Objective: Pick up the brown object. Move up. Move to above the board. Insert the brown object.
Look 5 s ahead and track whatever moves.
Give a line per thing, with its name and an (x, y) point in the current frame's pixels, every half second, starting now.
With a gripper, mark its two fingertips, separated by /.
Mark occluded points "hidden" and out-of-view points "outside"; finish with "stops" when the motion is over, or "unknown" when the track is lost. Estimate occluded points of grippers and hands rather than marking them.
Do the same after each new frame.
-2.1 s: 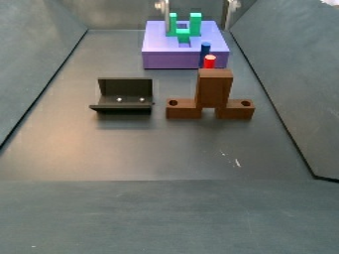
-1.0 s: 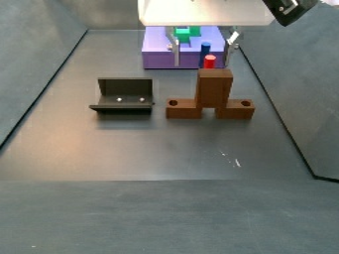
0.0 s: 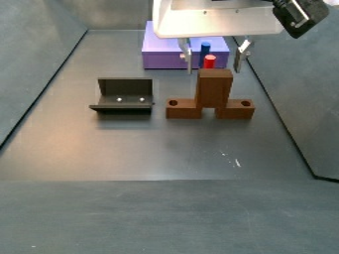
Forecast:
brown T-shaped block: (211, 95) (211, 95) (211, 95) (212, 95) (212, 95) (213, 94) (213, 94) (213, 76) (220, 39) (227, 2) hidden
gripper: (189, 71)/(233, 70) (192, 76)/(235, 74) (192, 84)/(234, 82) (191, 90)/(233, 88) (201, 87)/(220, 86) (199, 86)/(217, 86) (200, 87)/(219, 87) (200, 72)/(220, 72) (211, 18)/(236, 18) outside outside

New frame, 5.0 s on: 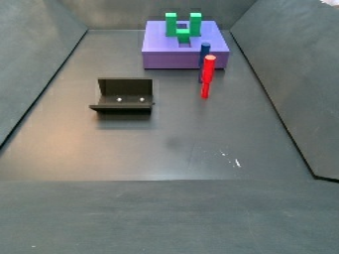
brown T-shaped block: hidden hidden hidden hidden hidden hidden (186, 3) (183, 5) (184, 8) (185, 14) (183, 19)
gripper: outside outside outside outside outside outside outside outside outside outside (181, 3)/(181, 7)

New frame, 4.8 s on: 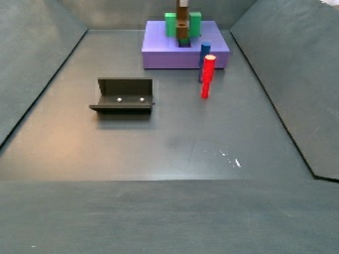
brown T-shaped block: (182, 18) (184, 20) (186, 21) (186, 22) (185, 23) (185, 24) (184, 24) (182, 24) (184, 24) stops
gripper: outside/(181, 3) (185, 5)/(185, 8) (187, 4)/(187, 8) (187, 4)/(187, 8) (186, 7)/(186, 10) (185, 8)/(185, 12) (184, 7)/(184, 11) (181, 7)/(181, 11) (191, 11)/(191, 15) stops

